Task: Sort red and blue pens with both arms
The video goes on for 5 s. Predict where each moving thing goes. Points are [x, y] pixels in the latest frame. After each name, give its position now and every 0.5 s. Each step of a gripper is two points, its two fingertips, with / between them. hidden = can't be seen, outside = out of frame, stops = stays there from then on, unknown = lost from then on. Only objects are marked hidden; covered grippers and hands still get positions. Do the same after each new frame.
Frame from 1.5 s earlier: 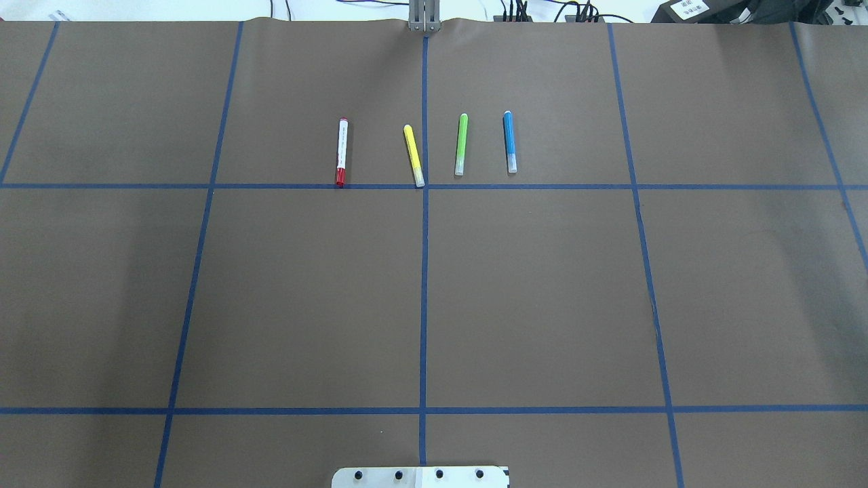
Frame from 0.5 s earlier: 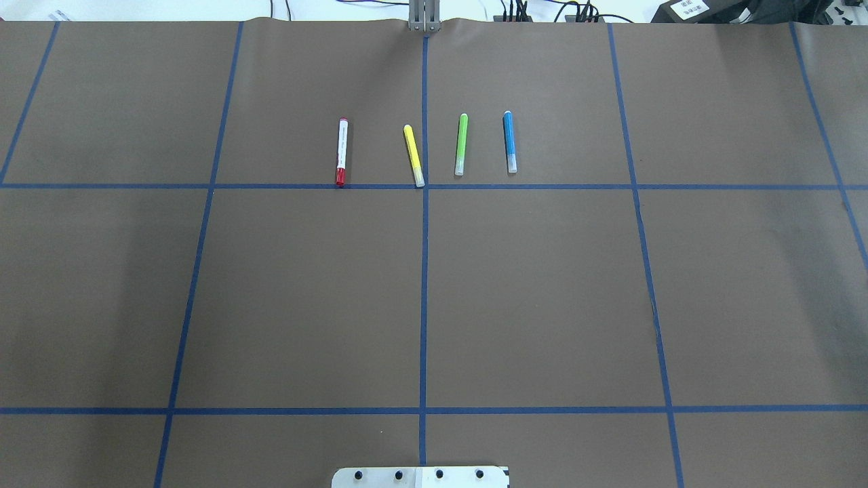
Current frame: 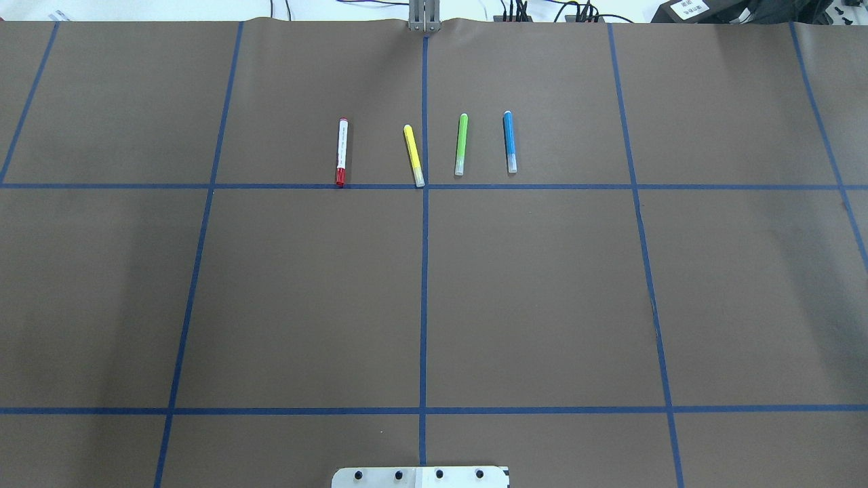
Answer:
robot's left gripper: outside outside outside outside outside outside [94, 122]/[150, 121] [253, 139]/[300, 133] [310, 161]/[357, 156] [322, 174]/[364, 171] [332, 179]/[360, 178]
robot's right gripper: outside outside outside outside outside [865, 131]/outside [735, 90]/[790, 96] [633, 95]/[686, 106] [594, 110]/[646, 119] stops

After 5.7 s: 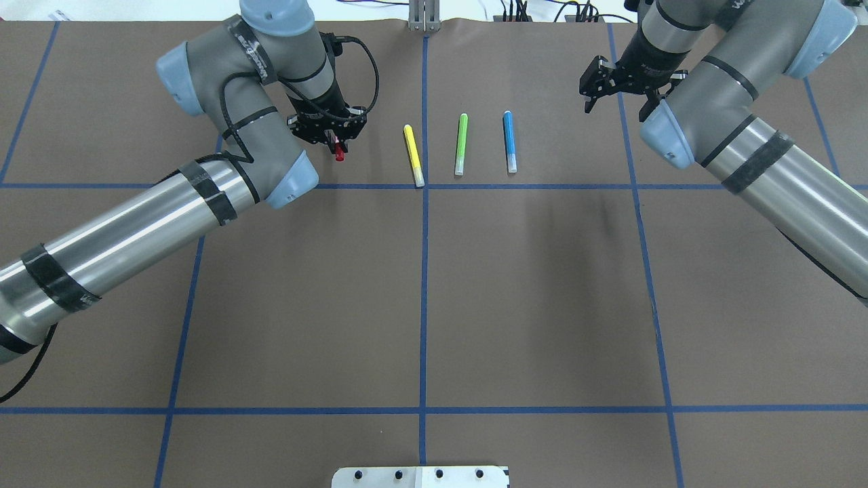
white marker with red cap: [339, 129] [313, 108] [290, 95] [282, 91] [280, 90] [279, 89] [275, 90] [254, 92] [235, 94] hidden hidden
blue pen: [510, 142] [510, 142] [510, 142] [510, 142] [510, 142] [510, 142] [512, 134] [534, 111] [608, 102] [734, 108] [861, 115]
robot's left gripper: [340, 165]/[348, 164] [320, 134]/[329, 133] [285, 123]/[294, 122] [277, 119]/[286, 119] [276, 118]/[286, 117] [276, 118]/[285, 117] [271, 120]/[281, 119] [252, 120]/[262, 120] [155, 116]/[165, 117] outside outside
robot's right gripper: [592, 111]/[644, 120] [550, 129]/[600, 134] [499, 145]/[546, 147] [492, 161]/[537, 162] [495, 167]/[530, 167] [497, 171]/[525, 170] [506, 170]/[515, 170] [535, 134]/[544, 135] [670, 114]/[679, 111] [814, 121]/[824, 115] outside

